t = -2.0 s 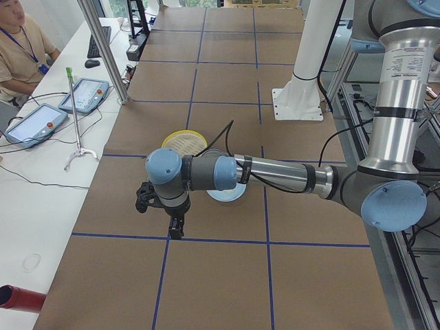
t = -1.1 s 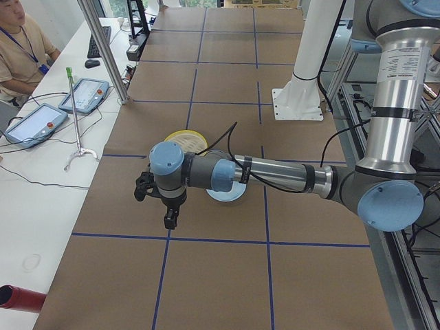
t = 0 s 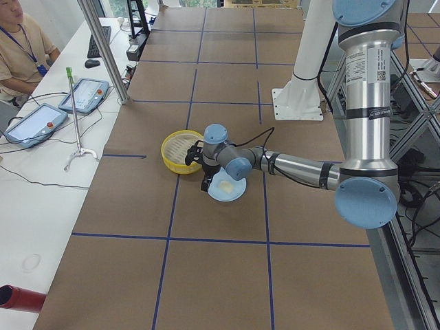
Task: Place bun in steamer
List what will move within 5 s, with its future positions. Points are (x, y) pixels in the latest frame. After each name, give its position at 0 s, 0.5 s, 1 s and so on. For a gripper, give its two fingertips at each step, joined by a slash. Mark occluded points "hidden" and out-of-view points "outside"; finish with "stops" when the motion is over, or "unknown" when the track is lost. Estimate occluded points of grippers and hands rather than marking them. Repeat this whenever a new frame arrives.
small white bun: (226, 186) (226, 186) (226, 186) (226, 186) (225, 186) (224, 179) (222, 164) (209, 156) (195, 149) (185, 145) (184, 147)
black robot gripper: (204, 191)/(208, 186) (210, 192)/(214, 187) (216, 194)/(220, 187) (222, 194)/(225, 187) (223, 193)/(225, 186) (223, 184)/(225, 178) (221, 169)/(223, 164) (209, 161)/(211, 156) (195, 155)/(196, 149) (185, 151)/(187, 145) (185, 152)/(187, 147)

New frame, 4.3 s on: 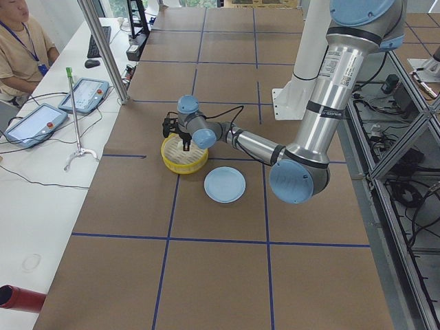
black robot gripper: (186, 151)/(187, 145) (185, 152)/(186, 146) (186, 153)/(188, 147) (188, 154)/(189, 148) (188, 154)/(189, 148) (187, 155)/(188, 148) (181, 161)/(183, 154) (170, 176)/(172, 170) (165, 195)/(168, 189) (168, 220)/(171, 214) (172, 244)/(174, 238)

